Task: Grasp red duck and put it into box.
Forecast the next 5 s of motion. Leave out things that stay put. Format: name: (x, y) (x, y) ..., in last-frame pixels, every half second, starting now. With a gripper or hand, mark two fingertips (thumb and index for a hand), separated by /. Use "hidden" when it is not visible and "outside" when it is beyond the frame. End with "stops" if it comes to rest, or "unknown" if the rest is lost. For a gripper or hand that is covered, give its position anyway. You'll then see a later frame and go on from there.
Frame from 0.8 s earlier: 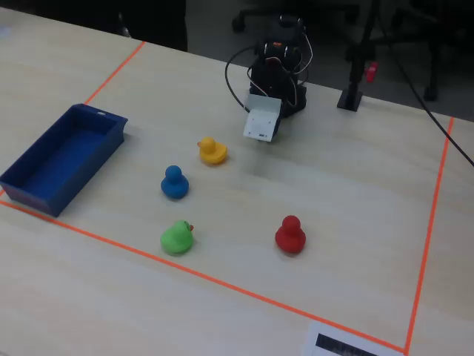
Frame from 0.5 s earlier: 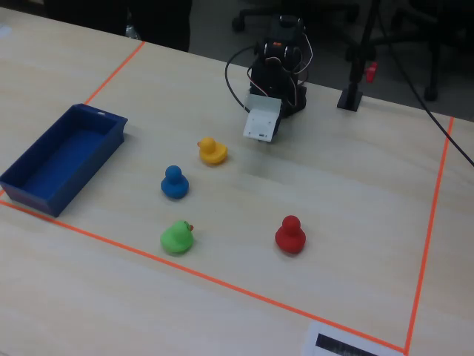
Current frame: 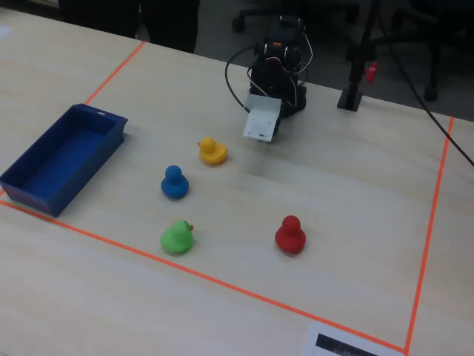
red duck: (290, 235) (290, 235) (290, 235) (290, 235) (290, 235) (290, 235) (290, 235) (290, 235) (290, 235) (289, 235) (281, 237)
gripper: (261, 142)/(263, 143) (261, 142)/(263, 143) (260, 142)/(262, 143) (260, 142)/(263, 143) (256, 148)/(261, 149) (260, 162)/(293, 167) (261, 202)/(305, 209) (271, 224)/(316, 231) (271, 237)/(316, 244) (265, 242)/(304, 250) (265, 236)/(294, 241)

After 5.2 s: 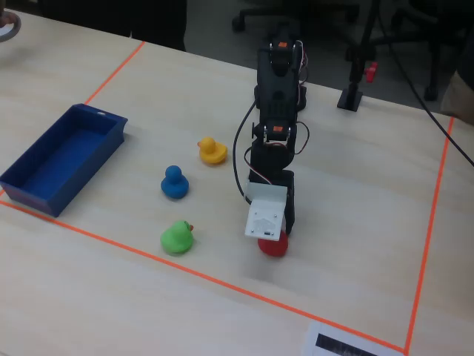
red duck: (273, 239) (271, 241) (268, 242) (217, 186) (166, 131) (131, 115) (105, 127) (79, 138) (86, 141) stops
human hand on the left: (2, 24)/(13, 19) (2, 24)/(13, 19) (2, 23)/(13, 18) (4, 19)/(17, 14) (6, 14)/(21, 10) (6, 16)/(20, 11) (4, 21)/(17, 16) (2, 26)/(13, 22) (2, 25)/(12, 21) (2, 12)/(11, 7) (3, 12)/(14, 7)
gripper: (262, 235)/(280, 238) (257, 239)/(284, 245) (253, 247)/(279, 252) (250, 240)/(259, 242) (194, 149)/(200, 152) (93, 96)/(94, 99) (85, 125)/(85, 129) (77, 133)/(75, 141) (78, 115)/(68, 131) (159, 102)/(159, 102) (258, 134)/(258, 134)

